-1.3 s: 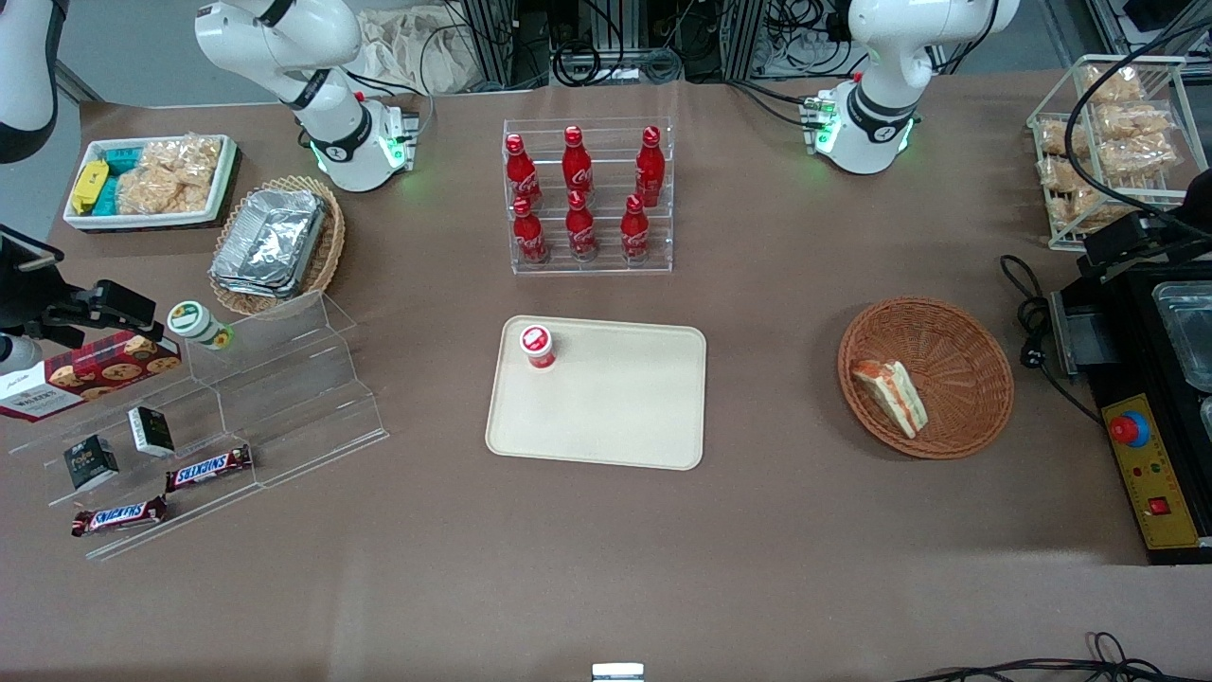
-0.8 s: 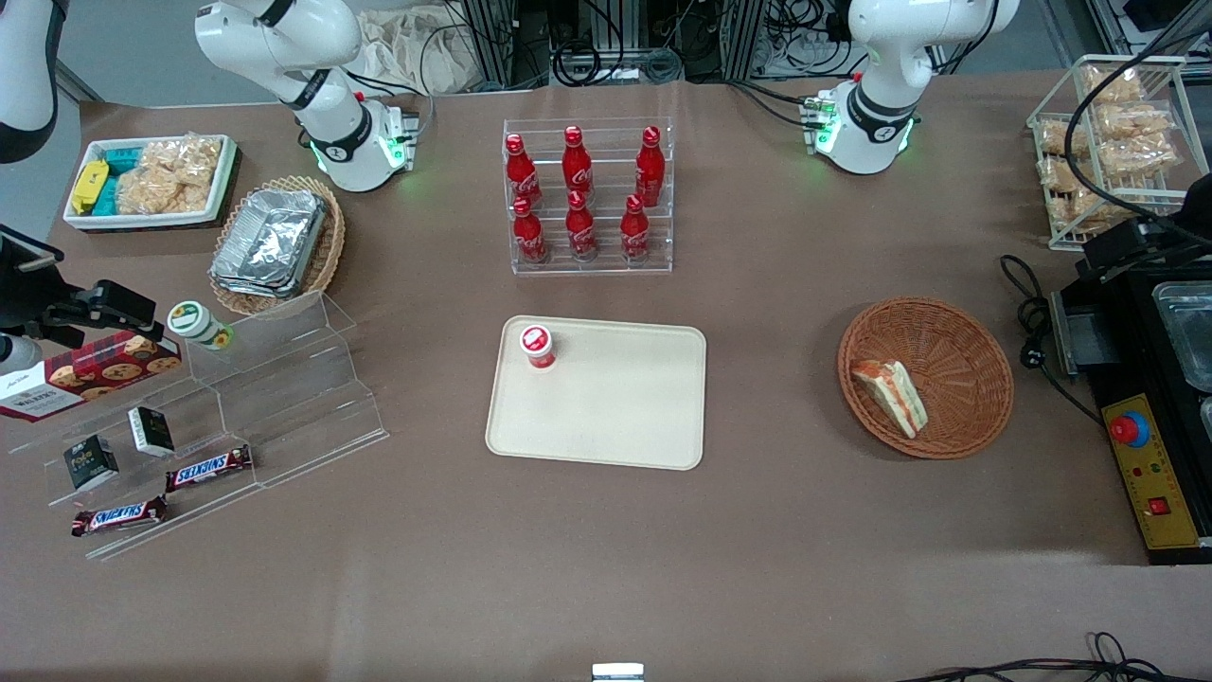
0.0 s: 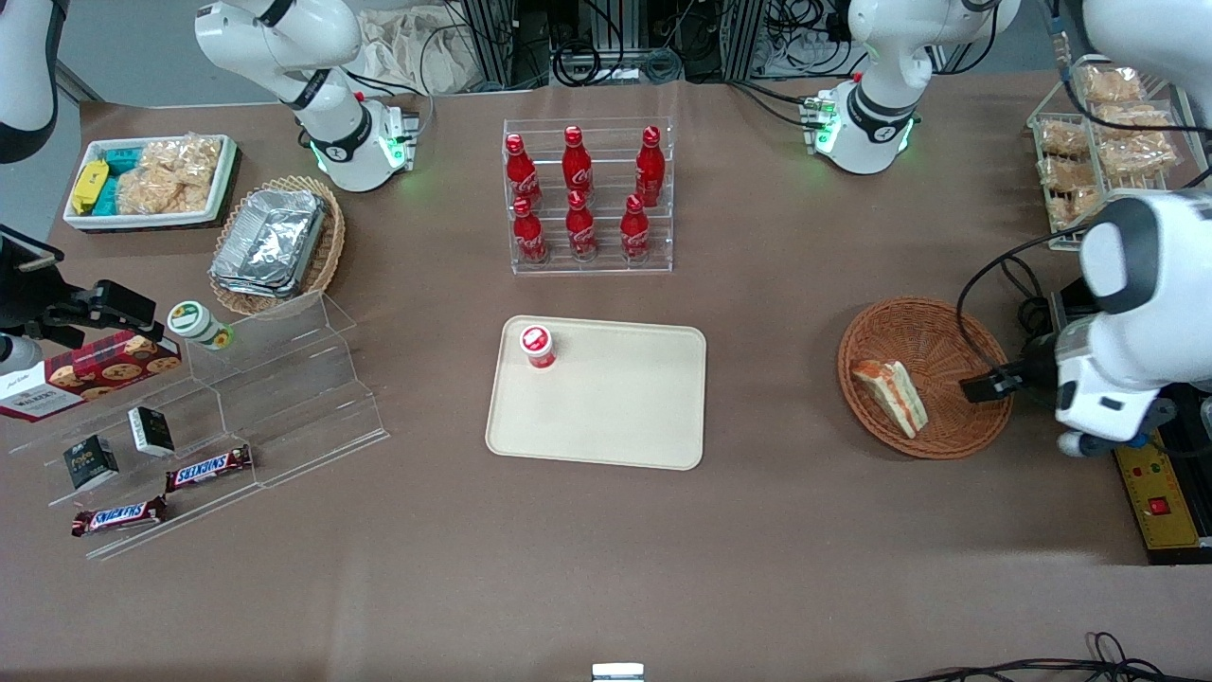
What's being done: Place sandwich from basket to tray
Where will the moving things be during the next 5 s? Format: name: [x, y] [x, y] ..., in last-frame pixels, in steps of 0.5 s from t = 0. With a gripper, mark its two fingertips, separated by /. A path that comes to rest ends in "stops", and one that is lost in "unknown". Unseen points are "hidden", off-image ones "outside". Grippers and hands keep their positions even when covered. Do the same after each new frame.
wrapped triangular sandwich: [890, 394] [890, 394] [890, 394] [899, 380] [908, 365] [915, 354] hidden hidden hidden hidden hidden
gripper: [969, 397]/[1021, 371] [889, 423]/[932, 395] [877, 418]/[921, 395] [890, 412]/[907, 402] [913, 413]/[929, 405] [899, 357]/[921, 350] [780, 291]/[804, 286] [684, 355]/[704, 352] [663, 405]/[680, 401] [661, 417]/[677, 413] [647, 424]/[687, 414]

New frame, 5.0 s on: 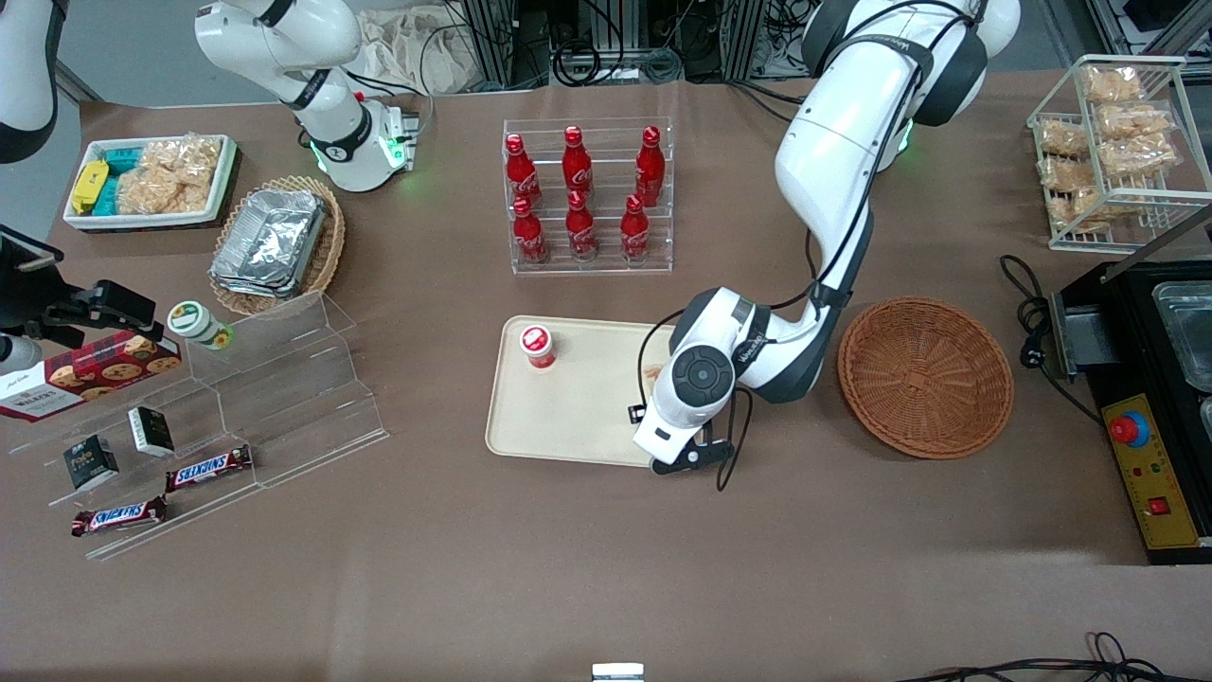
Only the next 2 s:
gripper: [649, 423]/[686, 414] [663, 424]/[715, 400] [800, 402]/[856, 364] [937, 410]/[995, 372] [1042, 367]/[1111, 344]

